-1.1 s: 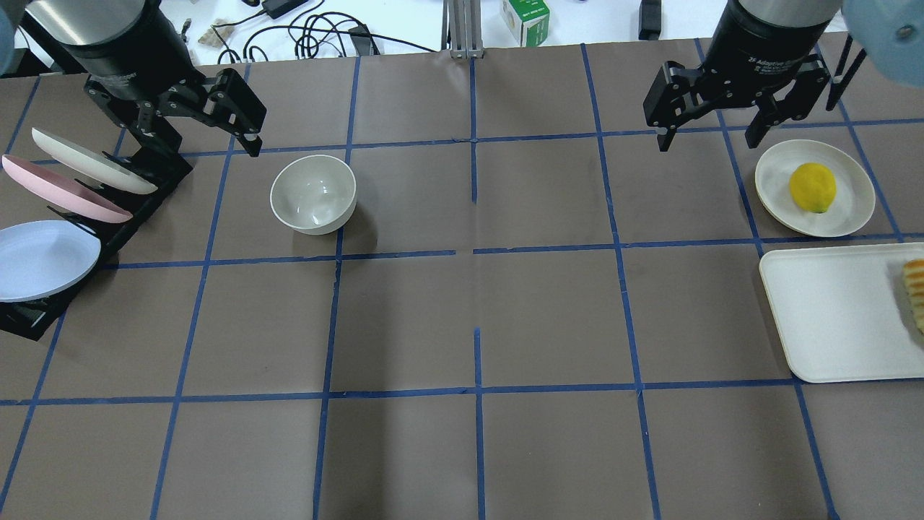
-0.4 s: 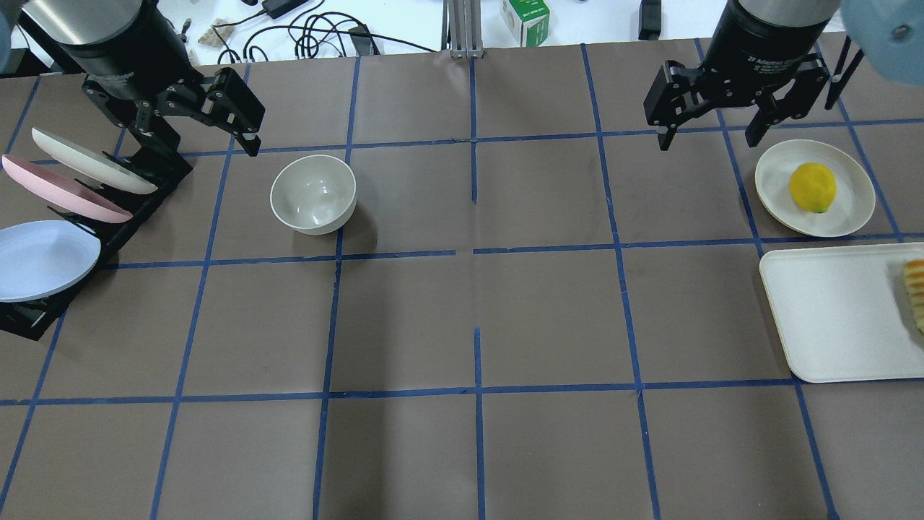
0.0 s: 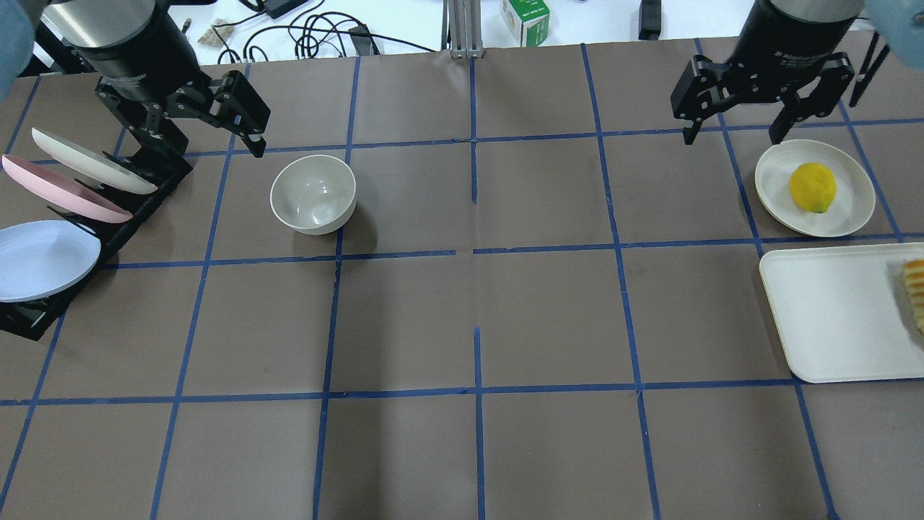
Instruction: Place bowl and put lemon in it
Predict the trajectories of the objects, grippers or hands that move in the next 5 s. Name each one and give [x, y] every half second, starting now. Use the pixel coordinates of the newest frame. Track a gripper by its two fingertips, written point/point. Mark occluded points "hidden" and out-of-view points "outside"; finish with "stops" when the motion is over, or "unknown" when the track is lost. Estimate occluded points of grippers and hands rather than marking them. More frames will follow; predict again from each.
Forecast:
white bowl: [313, 195] [313, 195] [313, 195] [313, 195] [313, 195] [317, 193] [344, 187] [378, 180] [418, 186] [451, 209] [465, 228]
yellow lemon: [813, 188] [813, 188] [813, 188] [813, 188] [813, 188] [813, 188] [820, 181] [829, 173] [826, 163] [737, 156] [630, 155]
robot's left gripper: [189, 150]/[260, 152] [218, 172]/[277, 171] [250, 188]/[299, 188] [257, 195]/[301, 196] [277, 206]/[306, 206] [289, 200]/[289, 200] [292, 193]/[292, 193] [338, 189]/[338, 189] [413, 212]/[413, 212] [428, 238]/[428, 238] [420, 227]/[443, 222]
robot's right gripper: [692, 139]/[771, 140] [769, 137]/[843, 147] [794, 141]/[858, 145] [801, 159]/[855, 156] [790, 176]/[840, 172] [795, 191]/[845, 182] [802, 194]/[836, 189] [815, 179]/[849, 173] [783, 160]/[819, 155] [689, 153]/[728, 150] [603, 160]/[641, 159]

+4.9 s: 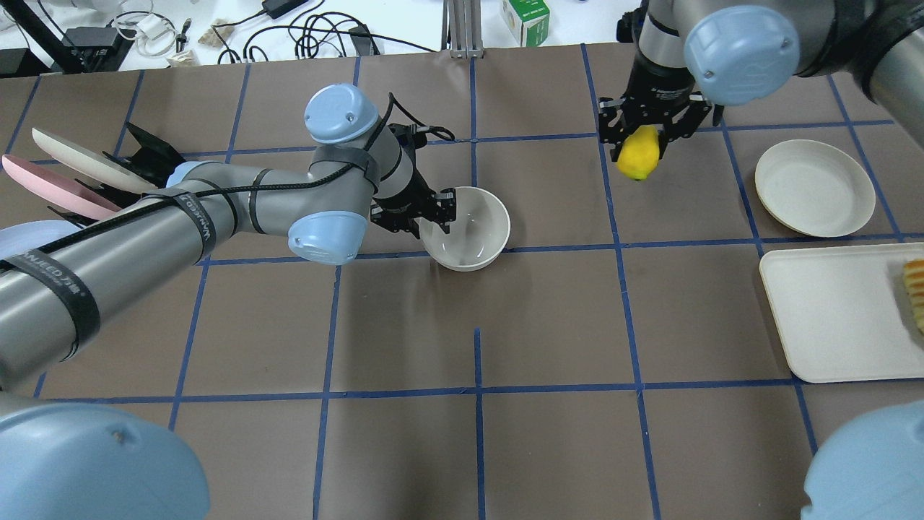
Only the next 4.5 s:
yellow lemon: [638, 153] [564, 168] [521, 178] [479, 203] [467, 225] [468, 239] [469, 241] [469, 237] stops
robot's left gripper: [424, 232]/[444, 227] [321, 184]/[374, 176] [225, 183]/[290, 184] [211, 174]/[280, 173] [196, 180]/[268, 180] [196, 182]/[269, 180] [192, 179]/[265, 177] [174, 164]/[250, 164] stops
robot's right gripper: [611, 159]/[650, 157] [540, 174]/[578, 176] [475, 183]/[510, 187] [454, 202]/[487, 208] [453, 231]/[485, 236] [454, 240]/[486, 245] [450, 234]/[495, 240] [459, 203]/[512, 215] [569, 151]/[631, 165] [637, 145]/[708, 158]

